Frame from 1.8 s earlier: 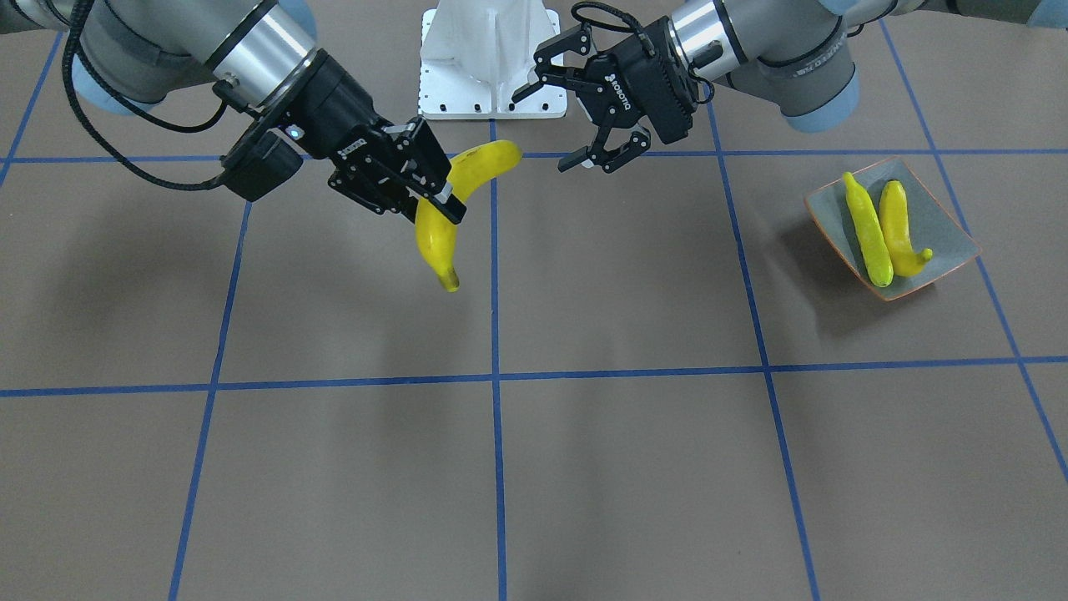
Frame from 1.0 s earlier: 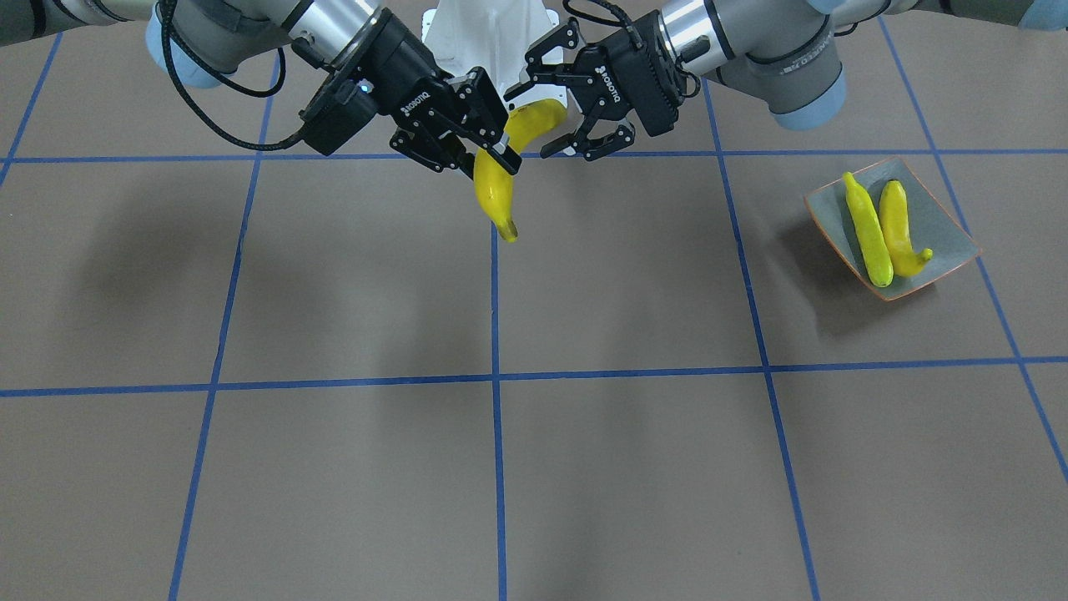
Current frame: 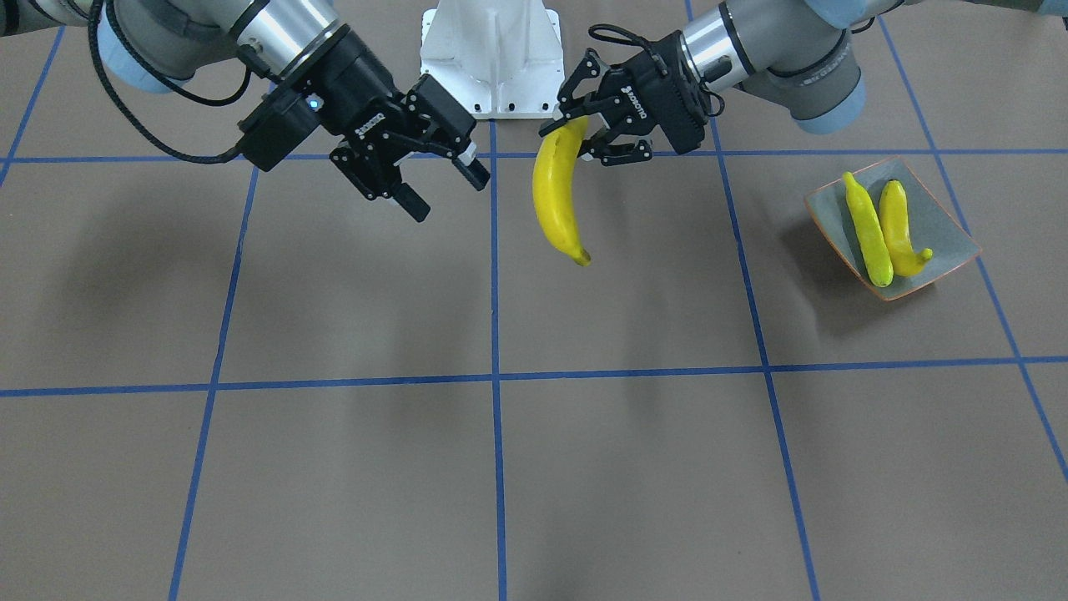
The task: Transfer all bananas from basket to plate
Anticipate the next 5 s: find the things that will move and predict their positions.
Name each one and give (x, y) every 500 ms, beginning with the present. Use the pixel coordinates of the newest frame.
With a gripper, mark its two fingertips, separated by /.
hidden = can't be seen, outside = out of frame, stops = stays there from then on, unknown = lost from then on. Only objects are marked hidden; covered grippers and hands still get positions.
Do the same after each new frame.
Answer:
yellow banana: (559, 189) (709, 201) (859, 213) (948, 226) (986, 239) (972, 236) (927, 224) (914, 219) stops
robot's left gripper: (564, 160)/(546, 136) (705, 188)/(686, 169) (864, 203)/(841, 188) (962, 209)/(936, 198) (997, 227)/(970, 218) (973, 224)/(948, 214) (963, 228)/(922, 210) (956, 239)/(901, 209) (946, 254)/(891, 222) stops
robot's right gripper: (479, 190)/(424, 219) (353, 279)/(297, 287) (200, 320)/(136, 322) (50, 310)/outside outside outside outside outside outside outside outside

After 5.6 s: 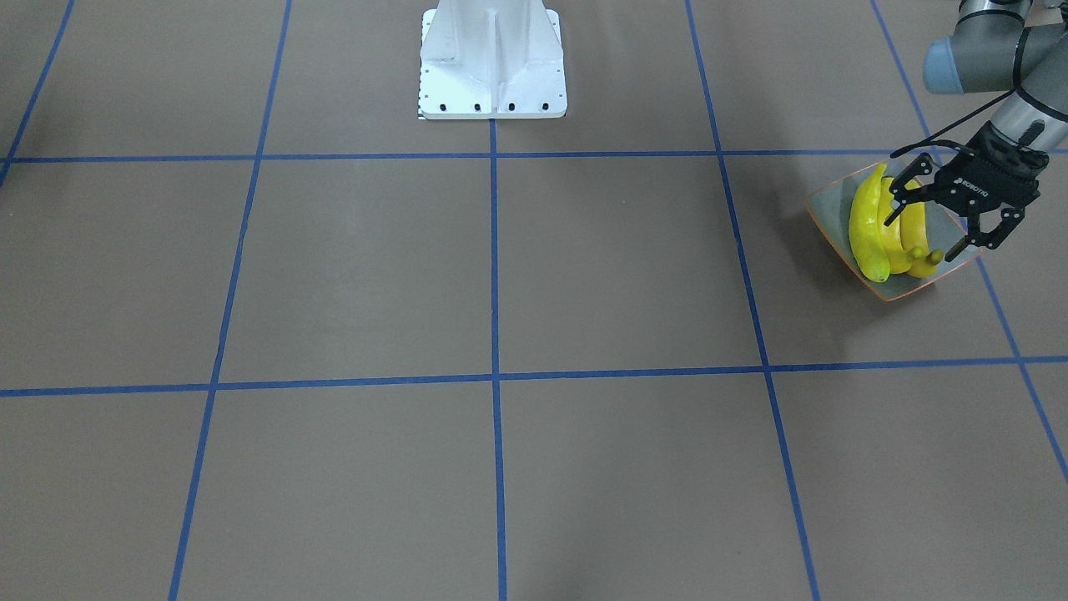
robot's left gripper: (945, 259)/(889, 227) (945, 259)/(889, 227) (945, 261)/(888, 228) (944, 261)/(888, 228) (944, 261)/(888, 228) (944, 261)/(888, 228) (940, 263)/(884, 230) (914, 281)/(856, 248) (863, 291)/(806, 254) (744, 280)/(693, 237) (601, 231)/(554, 177)
robot's right gripper: outside outside outside outside outside outside outside outside outside (198, 352)/(171, 352) (424, 311)/(397, 312)

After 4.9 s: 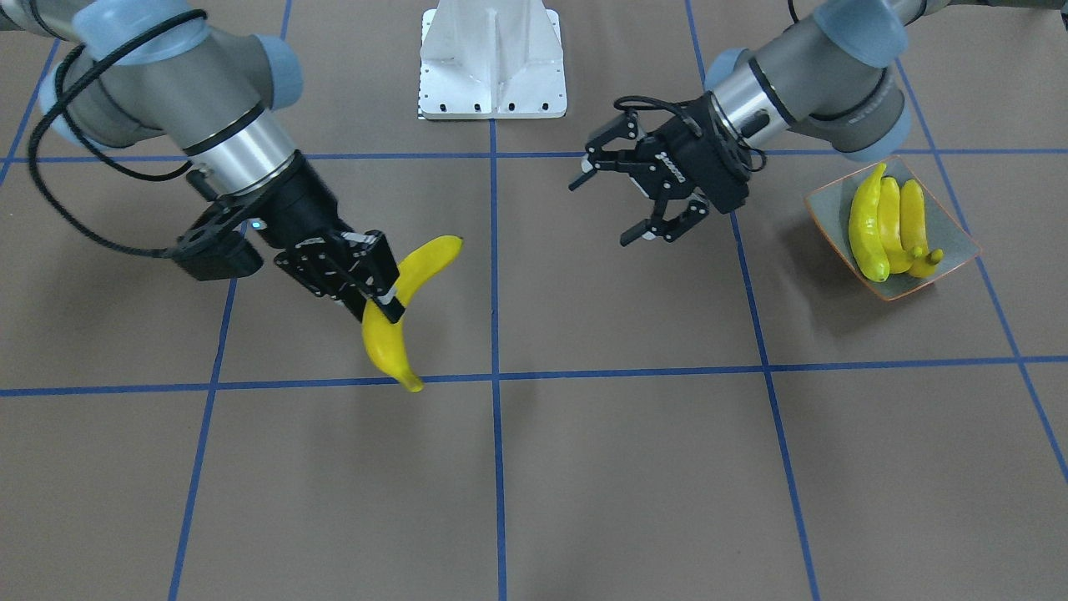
curved yellow banana: (395, 311) (442, 283) (488, 256) (512, 237) (517, 224) (550, 223) (600, 229) (812, 234) (928, 232) (985, 225) (992, 229)
robot's left gripper: (621, 241)/(573, 189) (563, 207)/(518, 150) (560, 206)/(516, 148) (558, 205)/(514, 147) (531, 187)/(510, 159) (538, 189)/(520, 165) (636, 204)/(618, 185) (818, 218)/(796, 204) (940, 205)/(915, 193) (994, 204)/(967, 195) (997, 211)/(972, 202)
robot's right gripper: (398, 319)/(371, 320) (490, 280)/(463, 283) (510, 256)/(483, 261) (521, 230)/(493, 237) (524, 220)/(496, 227) (527, 208)/(473, 226) (441, 253)/(382, 265) (297, 314)/(237, 316) (157, 328)/(88, 329) (24, 307)/outside outside

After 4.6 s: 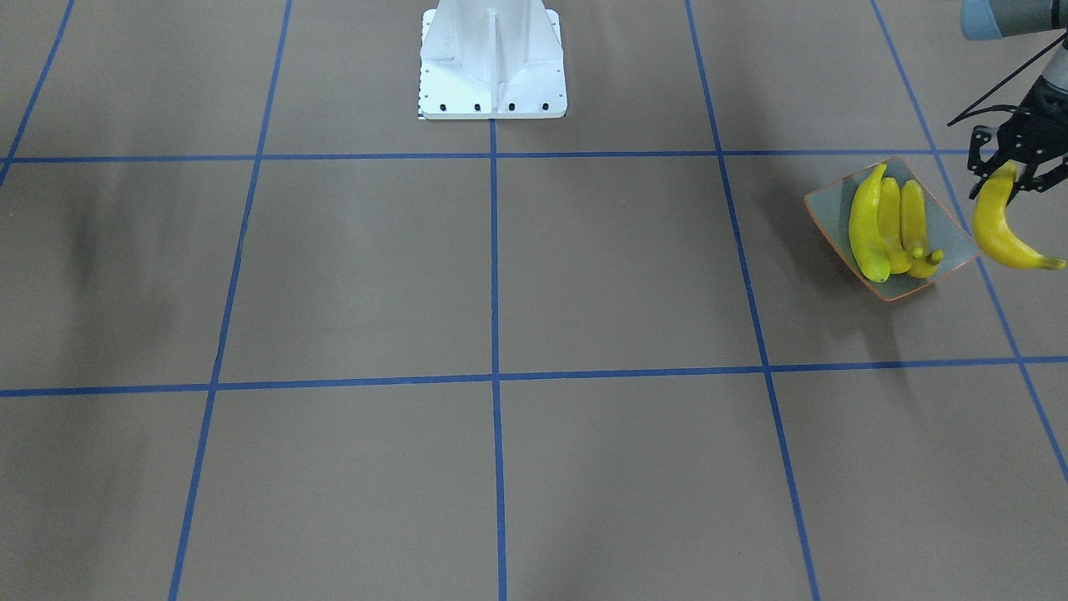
curved yellow banana: (1001, 224) (988, 231) (974, 240) (960, 250) stops
robot's left gripper: (999, 207)/(973, 199) (992, 214)/(966, 205) (987, 223)/(949, 208) (993, 233)/(934, 208) (1022, 241)/(957, 215) outside/(1034, 201) outside outside stops

